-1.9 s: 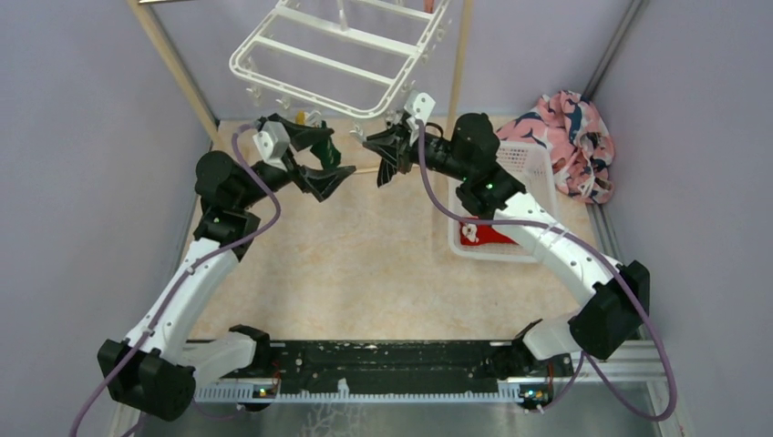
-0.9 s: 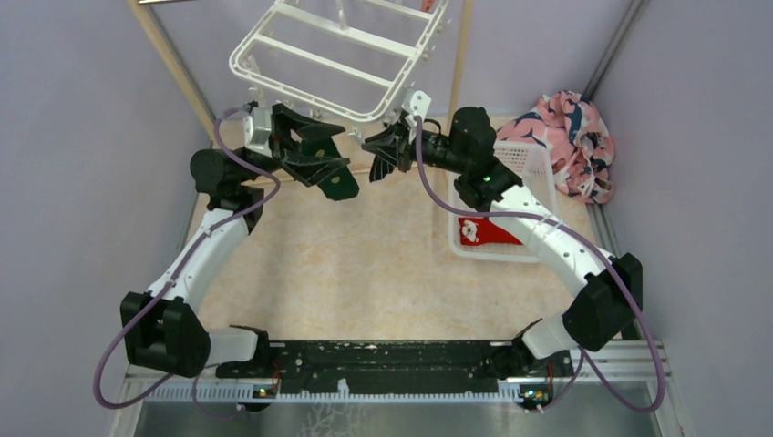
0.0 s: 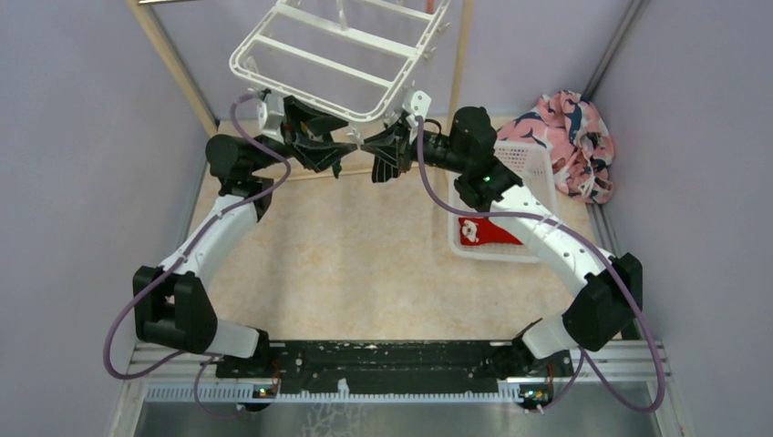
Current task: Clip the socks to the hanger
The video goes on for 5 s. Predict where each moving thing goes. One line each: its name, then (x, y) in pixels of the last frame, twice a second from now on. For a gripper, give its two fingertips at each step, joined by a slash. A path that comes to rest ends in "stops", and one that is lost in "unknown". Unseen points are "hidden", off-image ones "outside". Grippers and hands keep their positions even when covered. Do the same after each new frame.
red sock with white trim: (495, 231) (495, 231) (495, 231) (495, 231) (495, 231) (495, 231) (495, 231) (493, 231) (486, 224) (461, 205) (411, 191)
dark green sock: (330, 150) (331, 156) (332, 162) (333, 162) (346, 157) (343, 156) (342, 157) (343, 159) (337, 155) stops
black striped sock: (386, 158) (389, 158) (391, 158) (393, 153) (400, 153) (401, 151) (397, 150) stops
left gripper: (349, 123)/(358, 147) (350, 124)/(358, 142) (351, 125)/(358, 137) (351, 121)/(358, 129) stops
right gripper: (365, 140)/(361, 146) (364, 140)/(361, 146) (364, 140)/(360, 146) (369, 133)/(360, 153) (388, 132)/(372, 159) (438, 124)/(425, 157) (478, 148)/(467, 176) (489, 193)/(479, 209) (491, 209)/(483, 216) (468, 188)/(465, 193) (413, 165)/(414, 172)

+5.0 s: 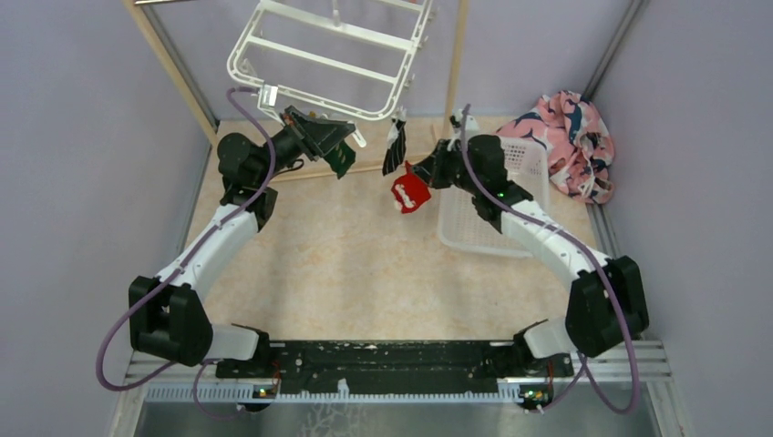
red sock with white trim: (411, 191) (409, 209) (408, 221) (408, 221) (408, 221) (408, 221) (402, 221) (389, 210) (374, 192) (369, 178) (371, 175)
black striped sock: (395, 147) (396, 148) (389, 150) (375, 155) (403, 143) (388, 150) (393, 148) (392, 149) (395, 150) (395, 151) (397, 156)
right gripper: (413, 165)/(414, 171) (414, 188)/(417, 194) (407, 202)/(420, 210) (389, 212)/(408, 223) (391, 230)/(411, 232) (394, 241)/(411, 235) (395, 230)/(401, 232) (386, 207)/(389, 213) (373, 187)/(374, 193) (373, 167)/(375, 173) (375, 160)/(378, 166)

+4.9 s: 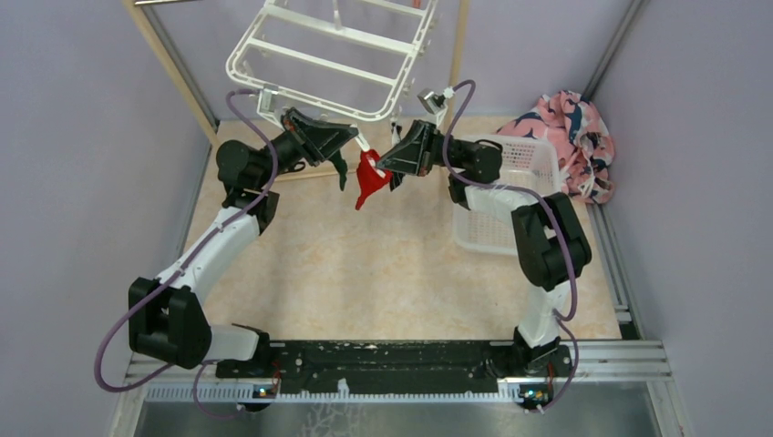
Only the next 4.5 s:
red sock with white trim: (371, 176) (370, 170) (371, 165) (372, 164) (372, 162) (363, 160) (369, 163) (368, 154) (371, 153) (384, 174)
dark green sock: (337, 161) (339, 158) (338, 164) (337, 163) (338, 156) (336, 154) (337, 156) (340, 151) (344, 147) (347, 155)
black striped sock: (397, 157) (396, 150) (391, 158) (388, 157) (390, 154) (388, 146) (392, 152) (394, 145) (401, 139) (413, 156)
left gripper: (353, 126)/(359, 132) (353, 126)/(359, 133) (354, 126)/(360, 133) (359, 132)/(364, 140) (357, 134)/(364, 148) (349, 130)/(362, 146) (376, 164)/(384, 173) (367, 180)/(382, 188) (334, 177)/(363, 188) (330, 177)/(359, 187)
right gripper: (376, 162)/(378, 168) (374, 152)/(377, 158) (373, 146)/(376, 151) (376, 142)/(378, 148) (376, 135)/(380, 147) (383, 134)/(383, 153) (406, 139)/(420, 159) (435, 154)/(447, 173) (457, 171)/(459, 188) (457, 174)/(458, 191)

